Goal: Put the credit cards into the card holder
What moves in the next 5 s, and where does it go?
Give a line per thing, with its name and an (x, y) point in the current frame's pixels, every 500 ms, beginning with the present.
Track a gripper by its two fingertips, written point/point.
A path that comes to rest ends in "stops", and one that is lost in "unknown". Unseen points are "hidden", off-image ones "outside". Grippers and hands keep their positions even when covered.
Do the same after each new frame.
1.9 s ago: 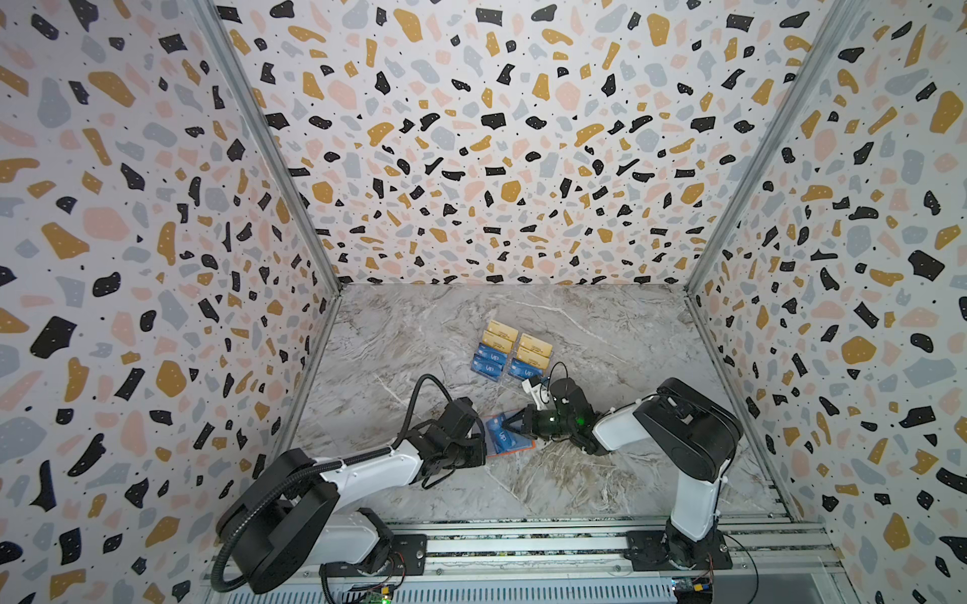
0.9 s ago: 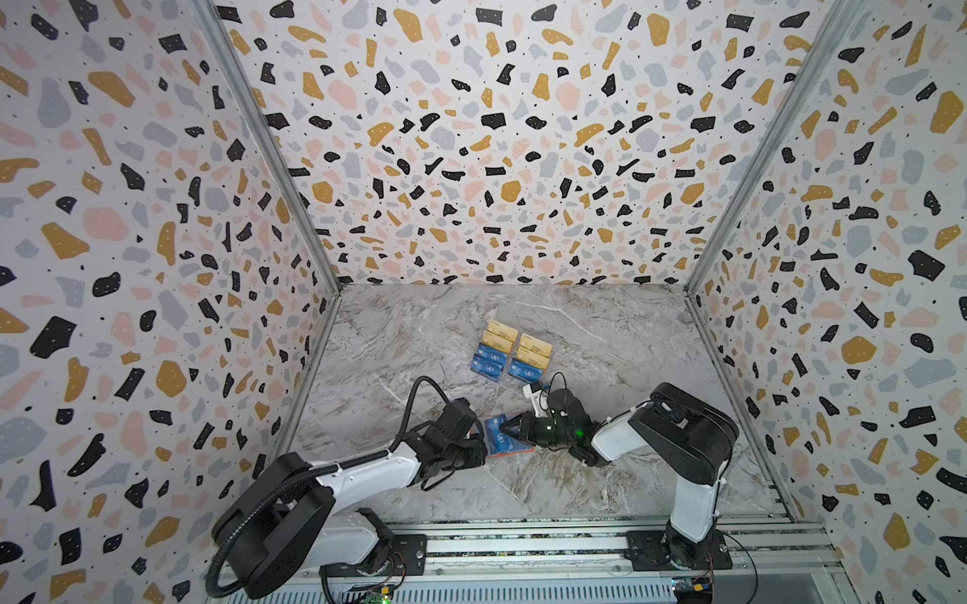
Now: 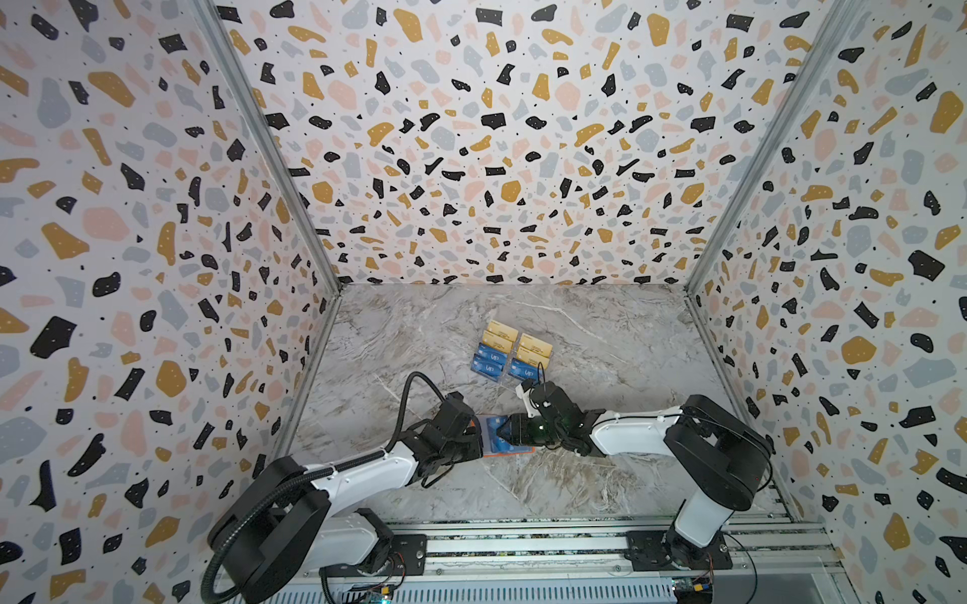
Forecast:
robot's left gripper: (477, 443)/(481, 442) (477, 446)/(481, 446) (459, 437)/(469, 435) (466, 444)/(466, 443) (469, 447)/(470, 447) (468, 451)/(468, 451) (469, 446)/(469, 446) (469, 444)/(469, 444) (469, 446)/(469, 446) (467, 441)/(470, 441) (481, 429)/(492, 427)
robot's right gripper: (497, 432)/(510, 433) (489, 438)/(500, 439) (488, 438)/(499, 440) (486, 444)/(497, 447) (481, 448)/(493, 451) (476, 450)/(488, 452) (484, 450)/(499, 450) (491, 441)/(505, 440) (481, 445)/(494, 443) (490, 442)/(502, 440) (507, 443)/(515, 440)

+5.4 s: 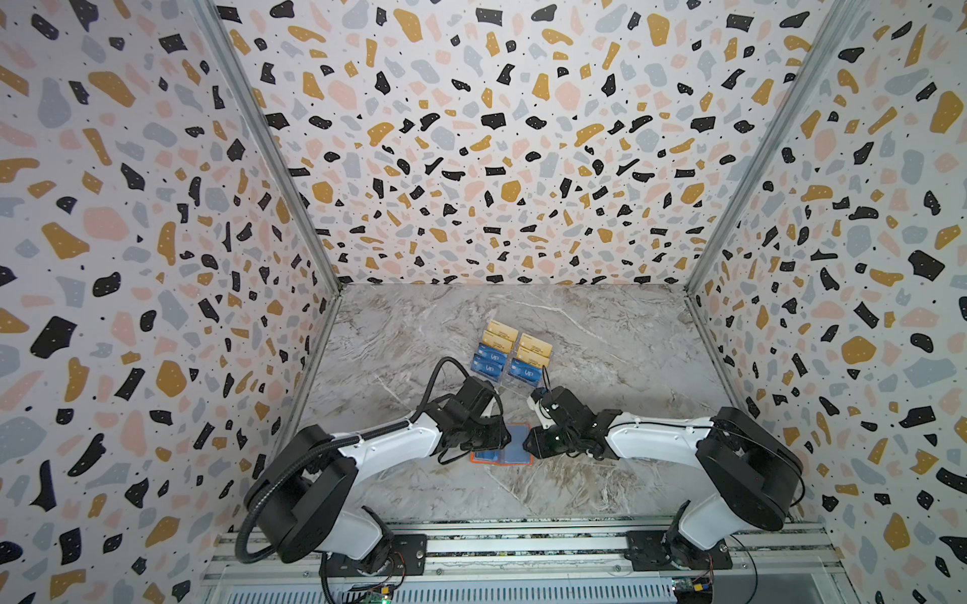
robot's right gripper: (524, 446)/(531, 444) (526, 443)/(530, 442) (526, 443)/(530, 442) (526, 442)/(529, 442) (524, 442)/(527, 441) (525, 441)/(527, 441) (525, 441)/(526, 441) (524, 441)/(525, 441) (521, 441)/(522, 441) (512, 444)/(514, 444) (501, 451)/(502, 450)

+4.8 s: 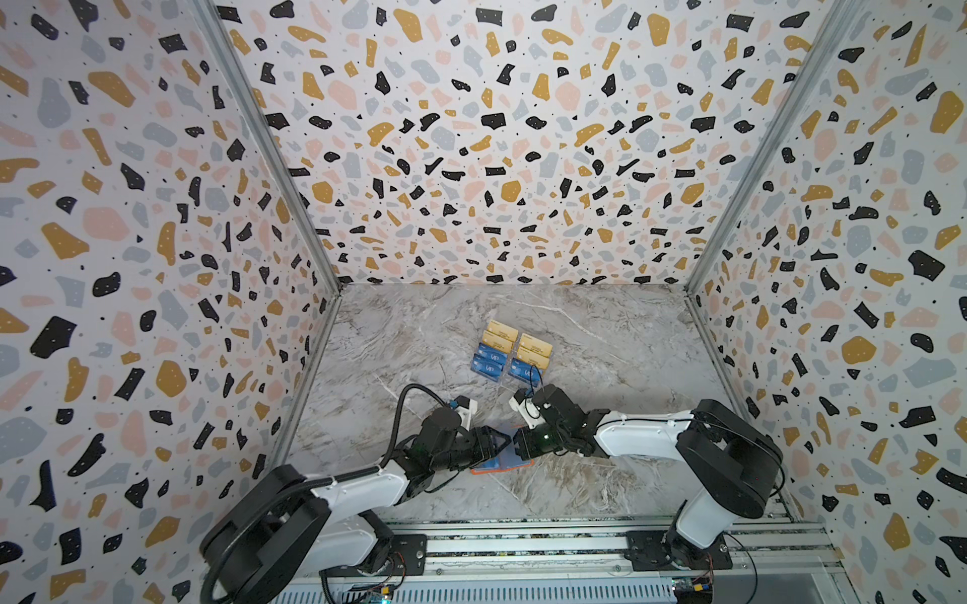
robot's left gripper: (497, 446)/(510, 440) (476, 446)/(486, 440) stops
robot's right gripper: (507, 449)/(508, 449) (491, 455)/(492, 455) (484, 448)/(484, 448) (500, 382)/(504, 381) (512, 363)/(517, 361) (517, 358)/(525, 354) (518, 368)/(524, 365) (518, 369)/(521, 367) stops

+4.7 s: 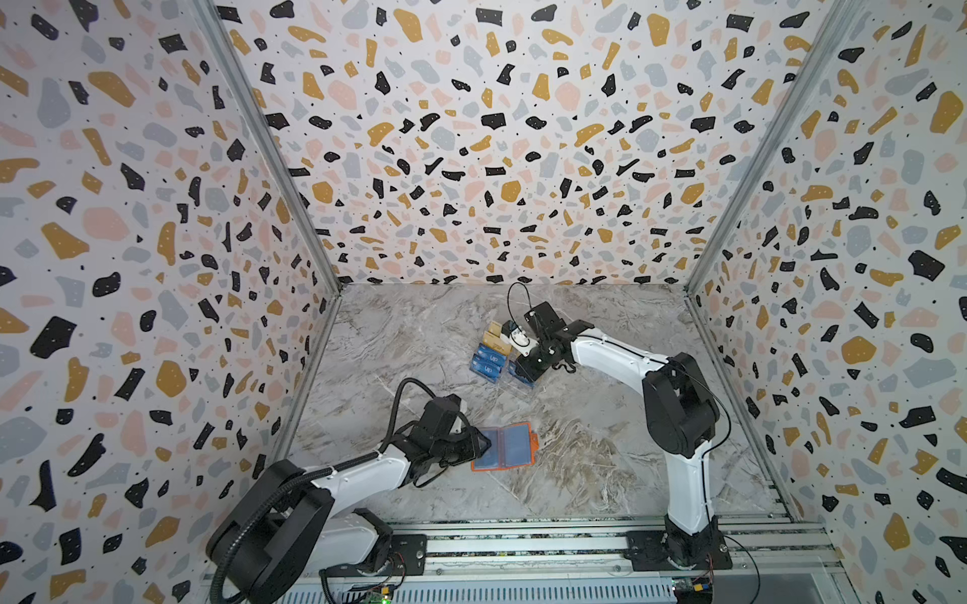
blue credit card: (521, 371) (518, 370) (518, 411) (515, 442) (513, 445) (512, 446) (506, 445) (500, 444) stops
robot's right gripper: (515, 373)/(518, 370) (515, 367)/(515, 366) (516, 366)/(516, 366) (513, 438)/(513, 438) (513, 441)/(513, 441) (512, 441)/(512, 441) (507, 441)/(507, 441) (503, 439)/(503, 439) stops

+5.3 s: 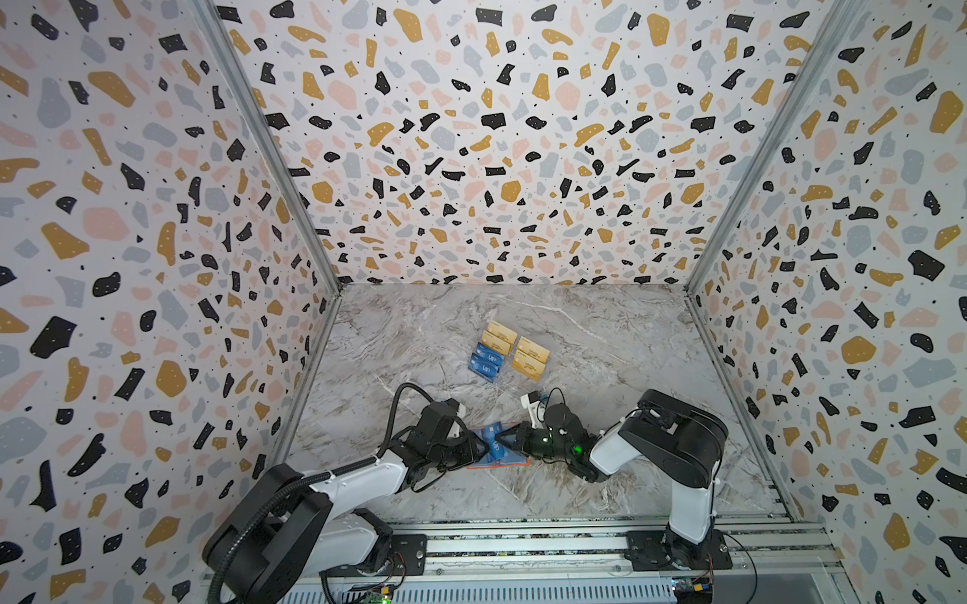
robot's left gripper: (479, 452)/(489, 448) (475, 447)/(486, 443) (465, 438)/(478, 435) (469, 449)/(476, 447) (467, 452)/(477, 448) (466, 452)/(479, 448) (458, 439)/(475, 435) (493, 444)/(506, 440) (496, 442)/(510, 437) stops
robot's right gripper: (496, 437)/(496, 437) (493, 435)/(503, 438) (491, 439)/(504, 440) (484, 445)/(496, 447) (476, 449)/(489, 451) (483, 445)/(498, 447) (499, 440)/(508, 439) (517, 443)/(521, 442) stops

